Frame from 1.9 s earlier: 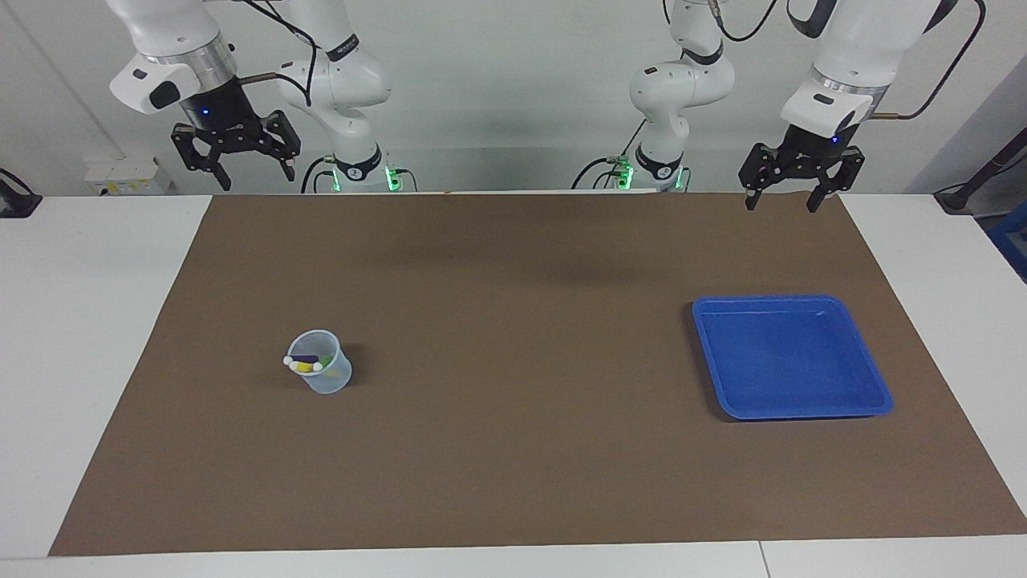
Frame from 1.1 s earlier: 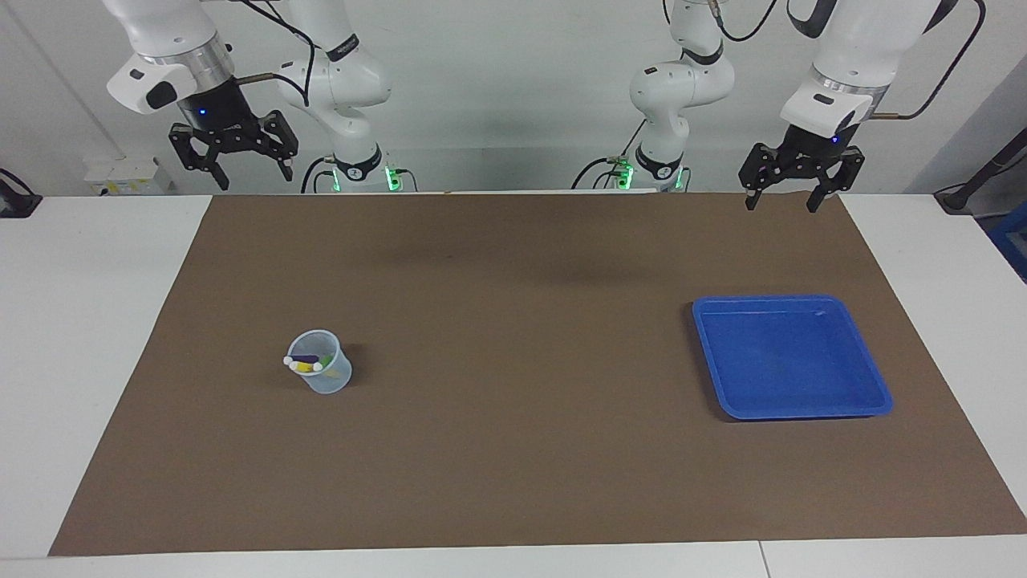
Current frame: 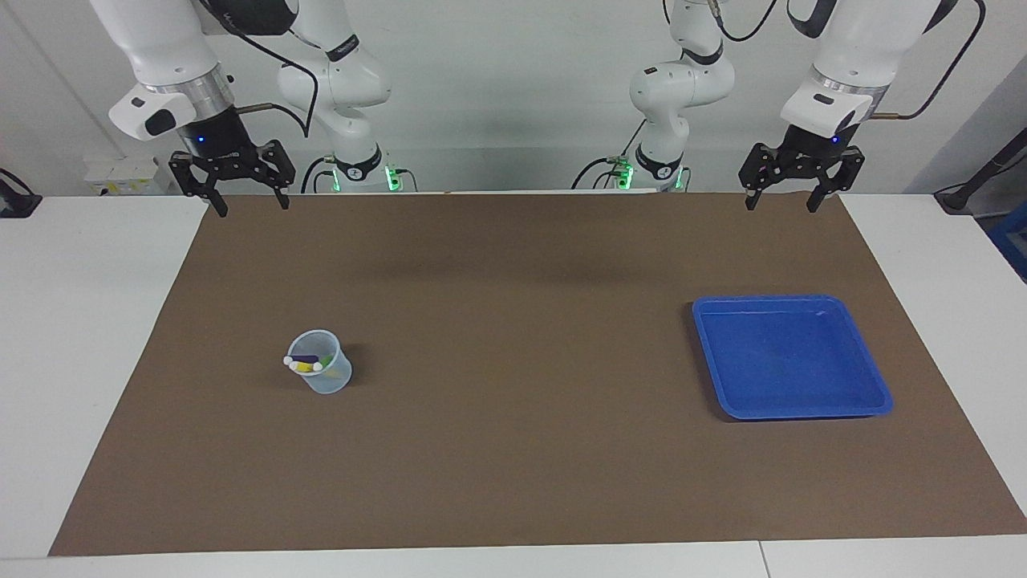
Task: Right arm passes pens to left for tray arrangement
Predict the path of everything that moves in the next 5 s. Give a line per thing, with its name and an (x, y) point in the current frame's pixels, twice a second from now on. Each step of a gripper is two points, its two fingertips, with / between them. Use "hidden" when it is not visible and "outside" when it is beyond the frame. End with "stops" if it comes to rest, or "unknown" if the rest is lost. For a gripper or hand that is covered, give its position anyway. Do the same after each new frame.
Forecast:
robot's right gripper: (226, 213)/(284, 206) (228, 245)/(280, 239) (239, 277)/(291, 271) (235, 302)/(287, 283) (223, 323)/(271, 296) (222, 352)/(266, 323) (228, 368)/(269, 339) (249, 371)/(286, 342) (254, 379)/(289, 353) (267, 384)/(297, 362) (269, 382)/(298, 361)

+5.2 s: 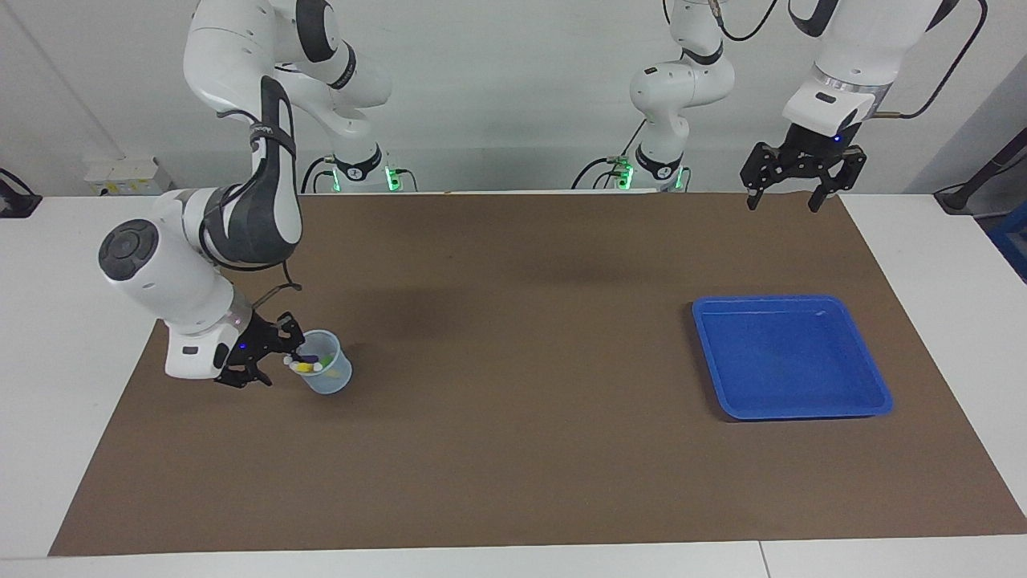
robot's right gripper: (269, 381)/(299, 360) (273, 376)/(300, 356) (277, 371)/(301, 353) (278, 368)/(298, 353) (282, 365)/(297, 353) (283, 364)/(298, 353) stops

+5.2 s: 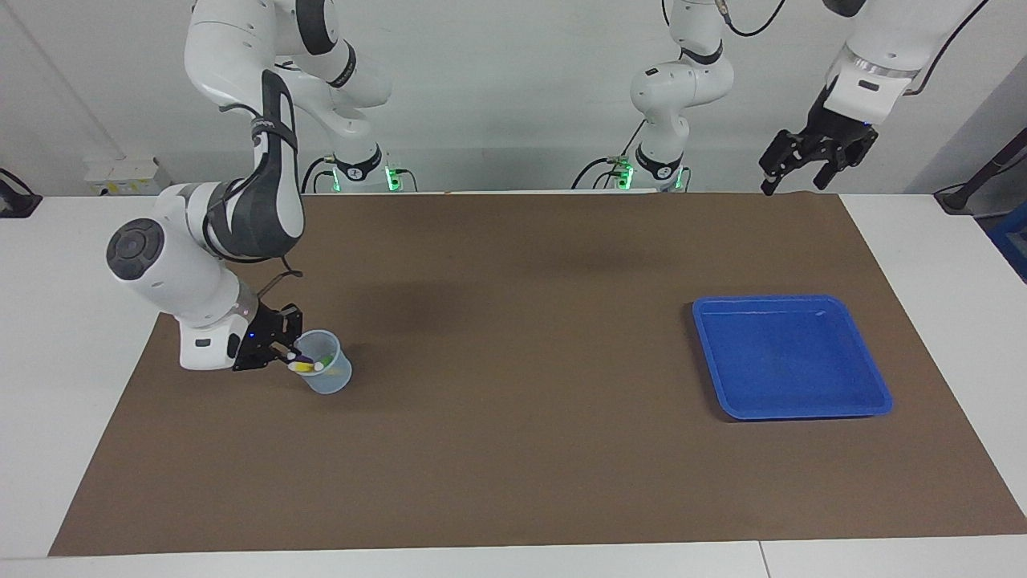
purple pen: (313, 361) (298, 355) (297, 338) (346, 316) (424, 309) (484, 308) (537, 291) (562, 280) (575, 271) (586, 263) (588, 261)
robot's left gripper: (784, 179)/(831, 173) (782, 205)/(831, 201) (767, 231)/(814, 227) (724, 223)/(759, 207) (707, 225)/(726, 200) (683, 257)/(683, 229) (678, 268)/(662, 235) (680, 286)/(653, 253) (615, 278)/(597, 245) (609, 280)/(593, 249) (594, 278)/(581, 251)
robot's right gripper: (287, 359)/(294, 352) (275, 351)/(283, 344) (266, 330)/(275, 323) (328, 296)/(336, 289) (415, 299)/(423, 292) (468, 295)/(478, 290) (522, 276)/(532, 273) (543, 264)/(553, 263) (563, 252)/(572, 250) (567, 249)/(576, 248) (571, 246)/(581, 244)

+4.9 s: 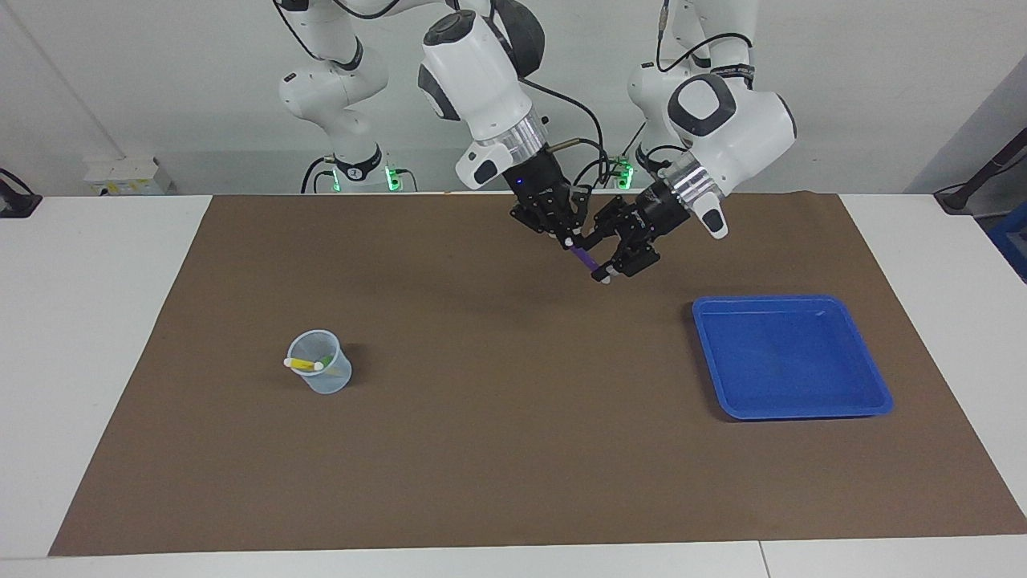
purple pen: (587, 262) (591, 260) (593, 260) (595, 260) (622, 261) (662, 270) (702, 280) (742, 315) (752, 353) (752, 369) (749, 371)
robot's left gripper: (596, 278)/(582, 250) (593, 277)/(581, 252) (586, 270)/(583, 264) (588, 269)/(585, 263) (614, 272)/(614, 266) (646, 273)/(650, 271) (688, 278)/(694, 277) (736, 313)/(744, 314) (745, 355)/(752, 355) (742, 366)/(749, 367) (739, 368)/(747, 369)
robot's right gripper: (569, 247)/(579, 246) (573, 246)/(583, 245) (574, 246)/(584, 244) (575, 245)/(586, 243) (555, 246)/(593, 241) (524, 255)/(565, 250) (480, 266)/(524, 260) (441, 278)/(491, 269) (390, 278)/(441, 267) (316, 283)/(368, 269) (287, 283)/(341, 266)

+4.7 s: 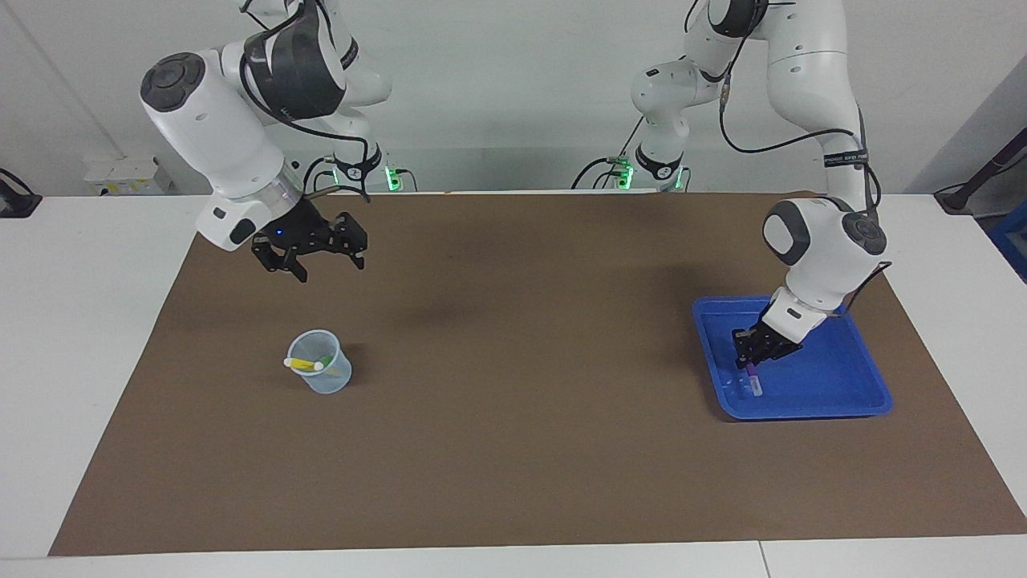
robot's left gripper: (741, 368)/(749, 368) (738, 368)/(746, 369) (734, 368)/(750, 368) (735, 369)/(756, 369) (746, 375)/(784, 374) (757, 371)/(799, 370) (756, 356)/(799, 357) (753, 343)/(792, 338) (746, 333)/(778, 323) (731, 326)/(756, 310) (720, 321)/(739, 301)
robot's right gripper: (307, 278)/(360, 266) (270, 297)/(324, 274) (269, 336)/(315, 308) (275, 370)/(307, 340) (276, 370)/(301, 342) (280, 368)/(294, 345) (282, 371)/(290, 350) stops

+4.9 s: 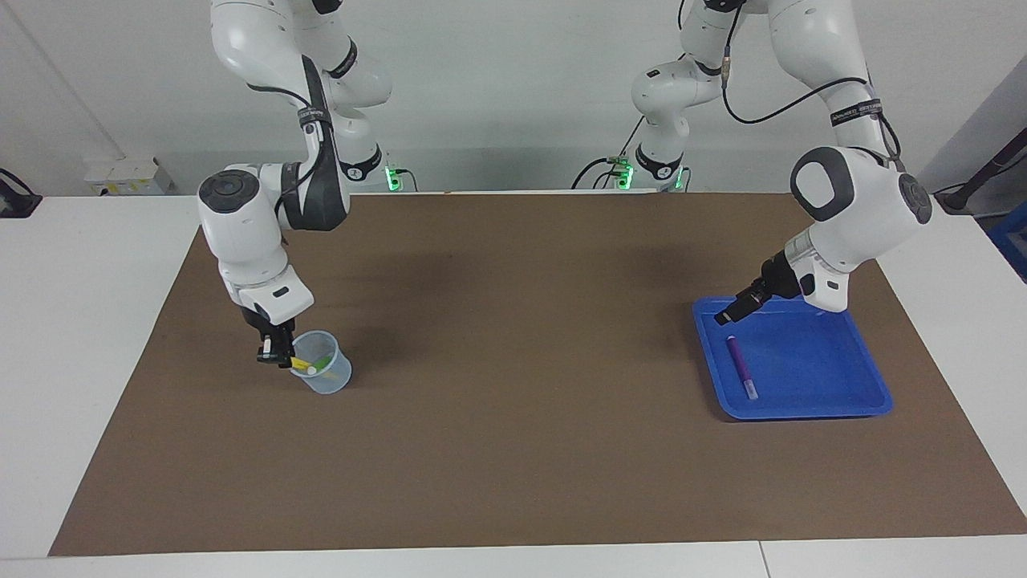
yellow pen: (310, 368) (307, 367) (293, 361) (278, 355) (282, 341) (323, 324) (388, 313) (430, 304) (486, 296) (516, 291) (545, 286)
robot's left gripper: (720, 322)/(740, 302) (719, 321)/(737, 299) (716, 319)/(733, 297) (711, 317)/(726, 294) (697, 315)/(709, 291) (669, 313)/(679, 287) (654, 306)/(658, 276) (646, 305)/(643, 271) (632, 308)/(625, 271) (608, 310)/(601, 273) (584, 310)/(576, 274)
robot's right gripper: (287, 366)/(289, 358) (284, 364)/(287, 356) (275, 356)/(277, 348) (253, 345)/(257, 337) (235, 329)/(238, 321) (295, 307)/(299, 299) (362, 292)/(367, 286) (398, 282)/(403, 276) (464, 276)/(468, 270) (495, 269)/(500, 262) (521, 269)/(526, 262)

